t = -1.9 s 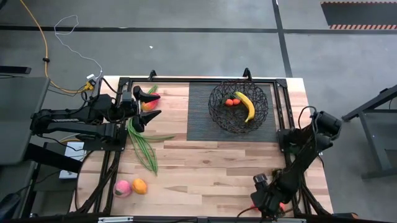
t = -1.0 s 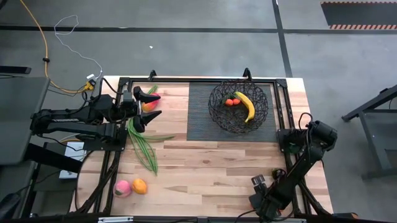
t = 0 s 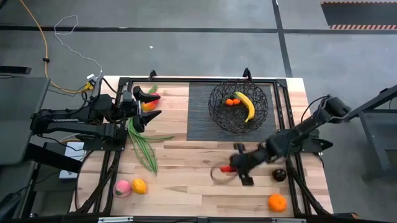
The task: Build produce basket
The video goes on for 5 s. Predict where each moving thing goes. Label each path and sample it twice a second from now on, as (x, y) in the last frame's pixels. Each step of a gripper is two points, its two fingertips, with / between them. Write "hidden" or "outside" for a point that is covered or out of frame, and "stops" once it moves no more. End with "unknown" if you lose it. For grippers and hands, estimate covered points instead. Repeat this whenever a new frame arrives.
red chili pepper: (228, 169) (215, 133) (207, 106) (211, 99) (216, 94) (220, 102) (224, 110) (221, 110) stops
robot's left gripper: (160, 97)/(161, 111) (161, 98)/(162, 112) (169, 103)/(168, 117) stops
robot's right gripper: (229, 171)/(229, 169) (206, 121)/(206, 119) (202, 109)/(203, 107) (202, 110)/(203, 108) (217, 96)/(218, 95) (222, 103)/(223, 103) (221, 104)/(224, 105) (219, 104)/(225, 105) (223, 99)/(230, 97) (223, 102)/(228, 94) (214, 114)/(217, 104)

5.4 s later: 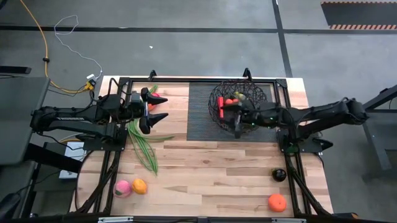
red-yellow mango: (151, 102) (151, 102) (151, 102) (151, 102) (151, 102) (151, 103) (152, 104) (153, 103) (154, 103) (159, 101) (169, 98)
robot's left gripper: (168, 100)/(168, 114) (168, 100)/(168, 114) (168, 100)/(168, 114) (153, 87)/(163, 93) (143, 94)/(154, 100) (147, 97)/(157, 102) (148, 101)/(158, 106) (148, 102)/(159, 107) (151, 103)/(158, 106) (157, 91)/(164, 95) (172, 86)/(176, 93)
robot's right gripper: (218, 117)/(221, 108) (222, 120)/(223, 109) (222, 121)/(223, 110) (221, 120)/(223, 109) (221, 120)/(223, 109) (221, 120)/(223, 109) (222, 119)/(223, 108) (222, 118)/(224, 108) (222, 118)/(224, 107) (224, 114)/(224, 112) (227, 115)/(227, 115)

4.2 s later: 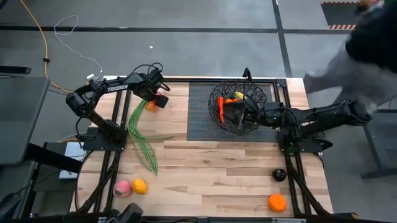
red-yellow mango: (154, 102) (163, 99) (172, 97) (174, 113) (176, 115) (176, 115) (184, 117) (193, 119) (197, 116) (198, 115) (202, 115)
robot's left gripper: (151, 99)/(159, 103) (165, 86)/(171, 91) (176, 91)/(178, 100) (178, 108)/(179, 117) (180, 110)/(180, 120) (180, 110)/(180, 120) (191, 112)/(192, 122) (201, 113)/(201, 123) (200, 109)/(202, 119) (201, 110)/(202, 120) (207, 111)/(208, 121)
robot's right gripper: (222, 115)/(225, 105) (227, 114)/(227, 113) (226, 117)/(226, 117) (223, 124)/(223, 124) (222, 124)/(222, 124) (222, 123)/(222, 123) (216, 124)/(217, 117) (202, 127)/(204, 115) (201, 132)/(201, 120) (200, 129)/(201, 117) (200, 129)/(201, 117)

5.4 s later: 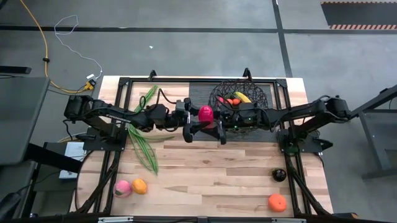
red-yellow mango: (206, 116) (206, 116) (206, 116) (210, 115) (220, 111) (231, 105) (239, 101) (233, 104) (230, 109) stops
robot's left gripper: (210, 111)/(211, 122) (210, 111)/(211, 122) (210, 113)/(211, 125) (204, 108)/(204, 124) (171, 90)/(173, 105) (161, 99)/(161, 113) (160, 97)/(162, 111) stops
robot's right gripper: (200, 130)/(201, 118) (201, 129)/(201, 120) (201, 129)/(201, 120) (203, 128)/(203, 119) (223, 117)/(225, 108) (233, 115)/(234, 107) (232, 107)/(236, 101) (229, 113)/(236, 110) (226, 118)/(233, 116) stops

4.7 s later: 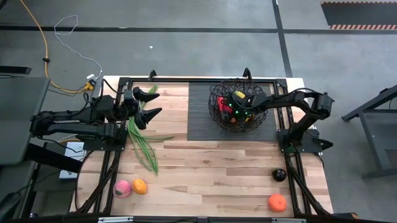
robot's left gripper: (160, 95)/(162, 108) (160, 95)/(162, 108) (160, 95)/(162, 108) (160, 95)/(162, 108) (158, 93)/(162, 105) (159, 92)/(164, 102) (146, 88)/(159, 94) (145, 93)/(157, 96) (146, 93)/(156, 95) (148, 96)/(154, 97) (155, 99)/(156, 99)
robot's right gripper: (225, 118)/(233, 117) (225, 118)/(233, 117) (225, 116)/(238, 114) (230, 106)/(242, 102) (239, 94)/(245, 84) (238, 93)/(245, 82) (238, 93)/(245, 83) (238, 93)/(245, 83) (238, 95)/(245, 84) (238, 96)/(245, 85) (238, 98)/(245, 88)

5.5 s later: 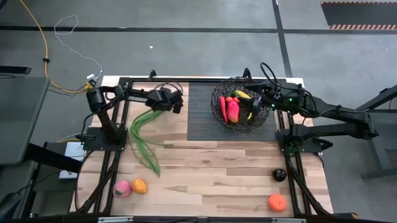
bundle of long green beans: (145, 134) (148, 135) (150, 136) (153, 136) (153, 137) (153, 137) (153, 136) (157, 127) (171, 106) (176, 96) (182, 85)
robot's left gripper: (165, 107)/(167, 107) (177, 107)/(179, 109) (175, 105)/(181, 109) (174, 102)/(182, 108) (175, 105)/(182, 112) (177, 107)/(180, 110) (178, 108)/(179, 109) (178, 93)/(179, 94) (177, 68)/(178, 69) (176, 63)/(177, 64) (175, 58)/(176, 59)
robot's right gripper: (238, 97)/(245, 87) (238, 97)/(245, 87) (238, 97)/(245, 87) (238, 97)/(245, 87) (238, 96)/(246, 86) (238, 96)/(246, 86) (238, 96)/(246, 86) (238, 96)/(246, 86) (235, 96)/(241, 87) (220, 102)/(224, 92) (206, 110)/(209, 97)

